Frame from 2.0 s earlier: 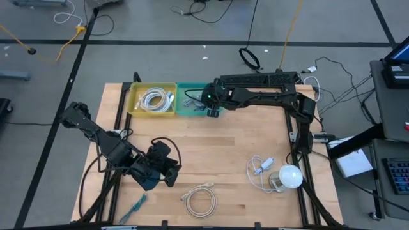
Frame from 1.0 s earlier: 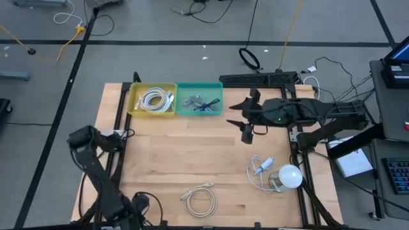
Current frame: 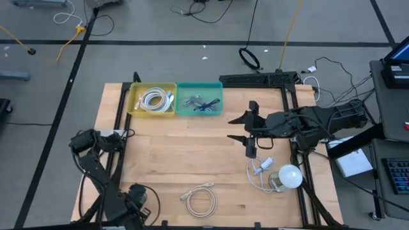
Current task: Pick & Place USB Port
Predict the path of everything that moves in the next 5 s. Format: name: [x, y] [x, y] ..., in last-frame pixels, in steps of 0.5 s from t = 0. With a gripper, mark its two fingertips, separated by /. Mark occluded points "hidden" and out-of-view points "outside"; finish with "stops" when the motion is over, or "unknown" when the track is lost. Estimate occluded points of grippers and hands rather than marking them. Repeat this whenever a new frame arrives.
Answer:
teal bundled USB cable: hidden hidden [133, 209] [133, 208] [131, 209] [130, 210] hidden [182, 157] [193, 153] [203, 149] [213, 145]
robot's left gripper: [128, 201]/[132, 204] [123, 197]/[128, 200] [135, 202]/[135, 202] [137, 192]/[140, 193] [131, 199]/[141, 206] [124, 207]/[132, 214] [131, 215]/[134, 217] [186, 163]/[186, 163] [210, 152]/[210, 152] [222, 157]/[222, 158] [210, 164]/[211, 165]
robot's right gripper: [227, 135]/[228, 124] [226, 135]/[228, 123] [226, 136]/[228, 124] [226, 136]/[228, 125] [227, 138]/[228, 127] [226, 138]/[228, 126] [225, 137]/[226, 125] [212, 149]/[213, 140] [212, 148]/[210, 142] [211, 147]/[210, 142] [210, 132]/[210, 132]

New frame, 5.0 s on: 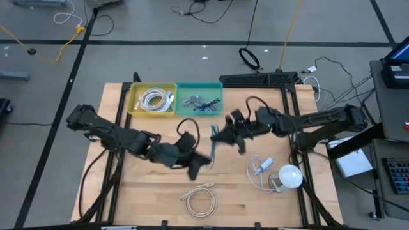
teal bundled USB cable: [213, 145] [208, 123] [202, 101] [198, 93] stops
beige coiled cable: [200, 201] [200, 201] [200, 201] [200, 201] [200, 201] [200, 201] [200, 201] [200, 201] [200, 200] [201, 199] [193, 167]
robot's left gripper: [210, 164]/[211, 165] [172, 169]/[173, 170] [164, 160]/[165, 162] [162, 156]/[163, 157] [162, 157]/[163, 158] [162, 156]/[163, 158] [176, 165]/[177, 167] [188, 183]/[190, 190] [194, 186]/[198, 195] [191, 186]/[195, 193] [194, 171]/[196, 172]
robot's right gripper: [210, 132]/[210, 132] [205, 82]/[205, 82] [202, 92]/[202, 92] [203, 88]/[203, 87] [199, 93]/[201, 87] [200, 103]/[202, 96] [218, 151]/[219, 143] [238, 174]/[239, 165] [247, 184]/[248, 176] [247, 187]/[247, 179] [244, 177]/[245, 169]

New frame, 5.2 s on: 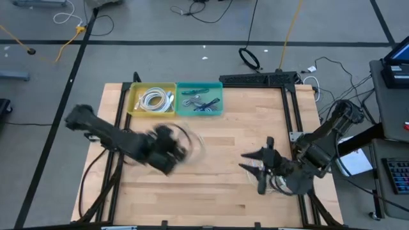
beige coiled cable: [188, 146] [157, 98] [155, 94] [153, 95] stops
robot's left gripper: [179, 143]/[180, 144] [142, 97]/[144, 97] [145, 93]/[146, 93] [143, 94]/[144, 94] [143, 101]/[145, 101] [141, 98]/[146, 97] [147, 85]/[152, 85] [139, 88]/[139, 88] [129, 118]/[129, 118] [144, 121]/[144, 121] [151, 122]/[151, 122]
robot's right gripper: [239, 165]/[241, 157] [220, 134]/[223, 127] [217, 129]/[220, 123] [216, 130]/[219, 124] [216, 132]/[219, 125] [215, 133]/[218, 126] [216, 132]/[219, 126] [251, 109]/[251, 109] [257, 124]/[257, 124] [257, 127]/[257, 127] [255, 130]/[255, 130]

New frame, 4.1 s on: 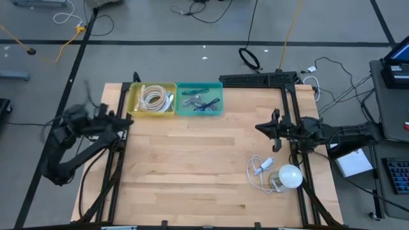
robot's left gripper: [134, 121]/[134, 121] [146, 120]/[146, 120] [152, 122]/[152, 122] [147, 123]/[147, 123] [147, 120]/[147, 120] stops
robot's right gripper: [257, 125]/[257, 125] [256, 128]/[256, 128] [255, 131]/[255, 131] stops

